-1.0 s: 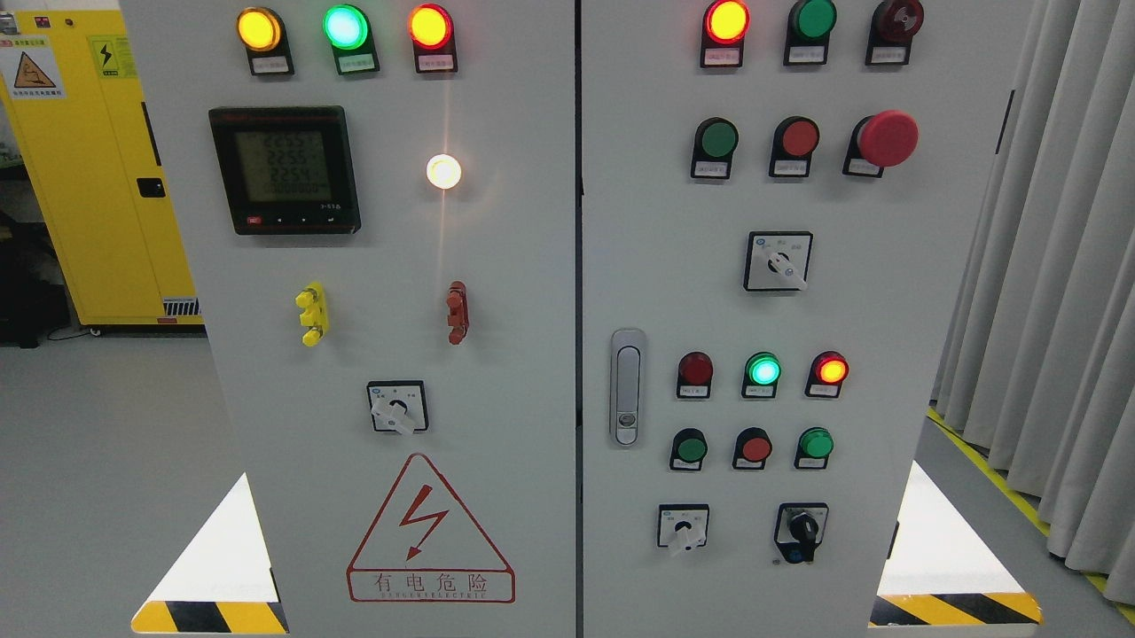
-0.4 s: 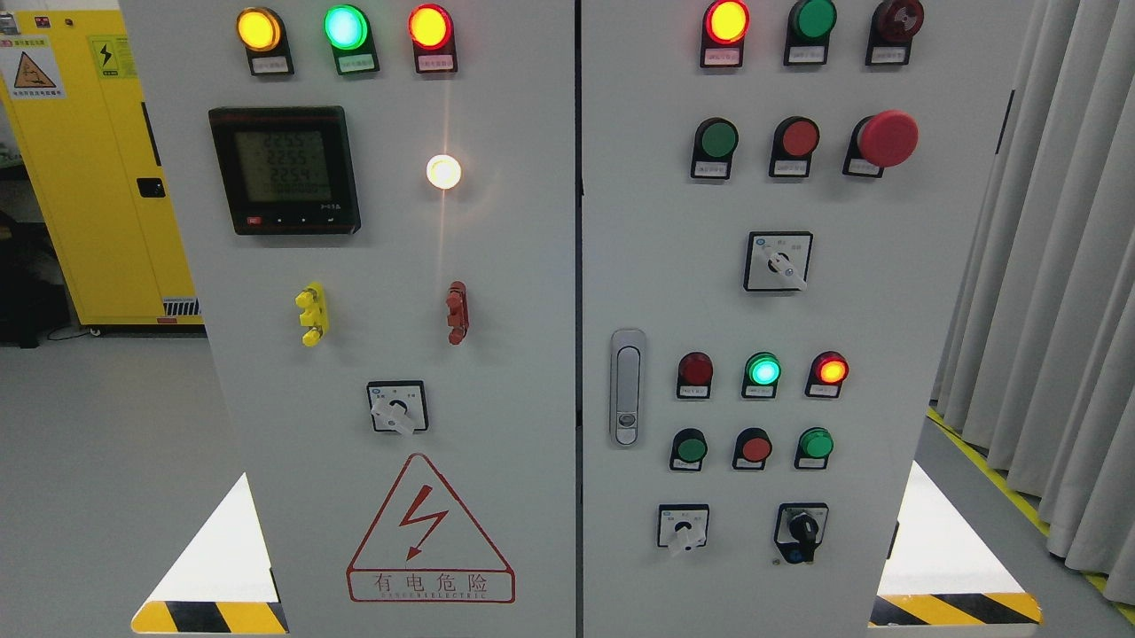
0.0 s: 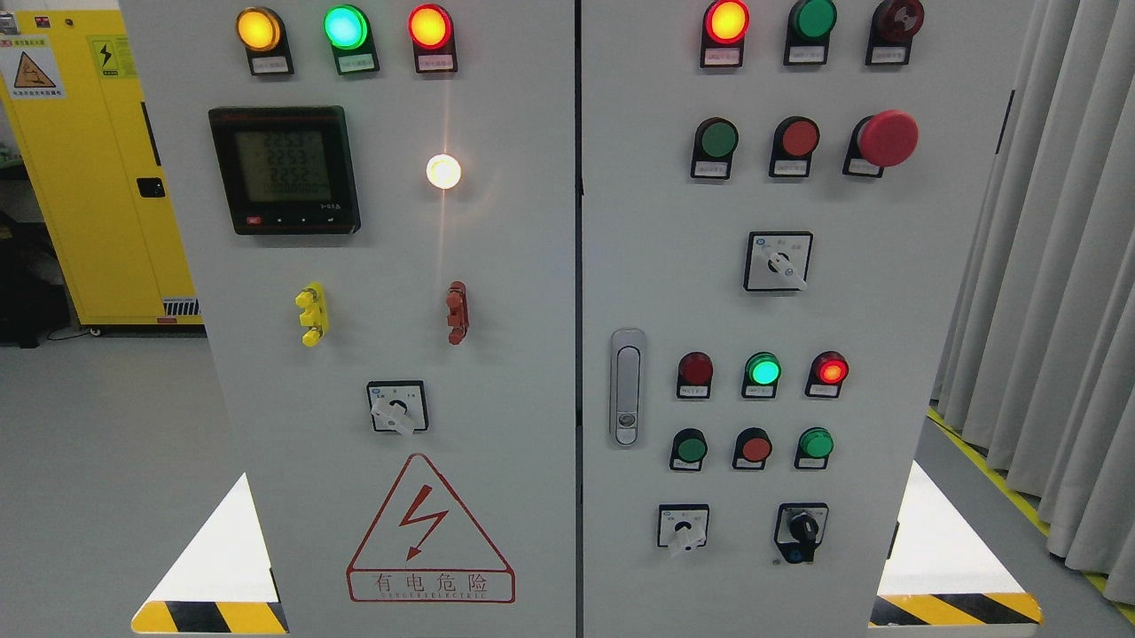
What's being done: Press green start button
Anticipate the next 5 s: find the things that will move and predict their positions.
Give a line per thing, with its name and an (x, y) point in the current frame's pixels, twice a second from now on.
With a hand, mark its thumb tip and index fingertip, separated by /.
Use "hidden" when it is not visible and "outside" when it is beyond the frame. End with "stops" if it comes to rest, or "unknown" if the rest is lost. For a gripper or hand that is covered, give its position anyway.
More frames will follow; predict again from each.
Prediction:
robot hand: outside outside outside outside outside outside outside (773, 544)/(724, 509) (765, 513)/(716, 479) (751, 493)/(704, 458) (741, 489)/(697, 455)

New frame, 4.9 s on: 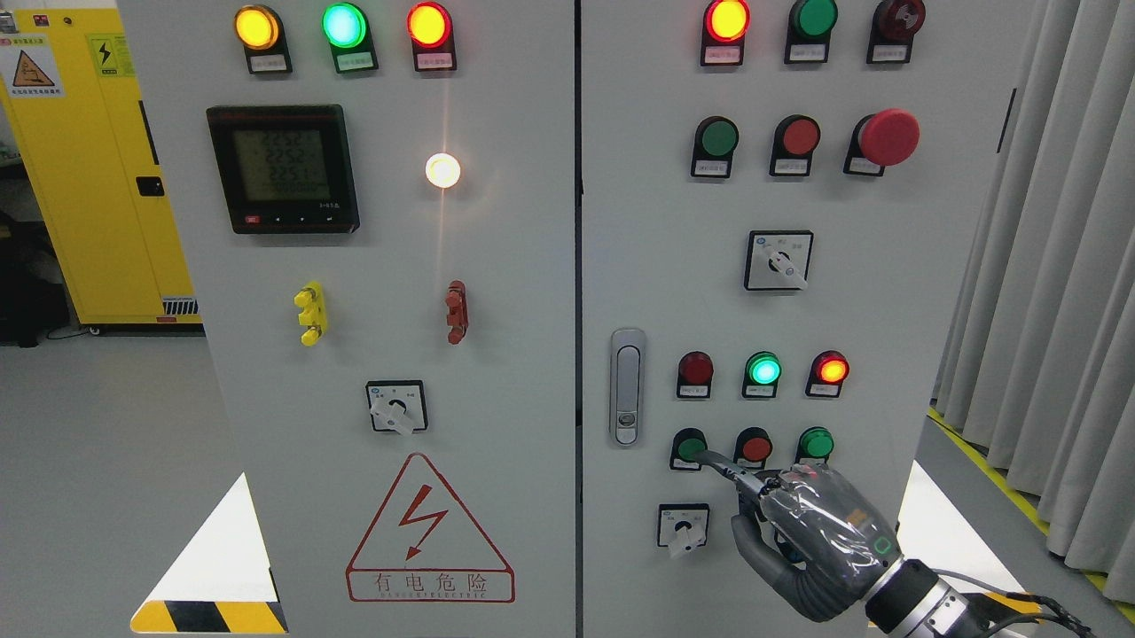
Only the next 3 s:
robot hand: (741, 489)/(697, 455) (738, 488)/(695, 454) (736, 487)/(693, 454) (736, 491)/(693, 457) (739, 507)/(693, 468) (718, 572)/(672, 526) (660, 617)/(677, 556)

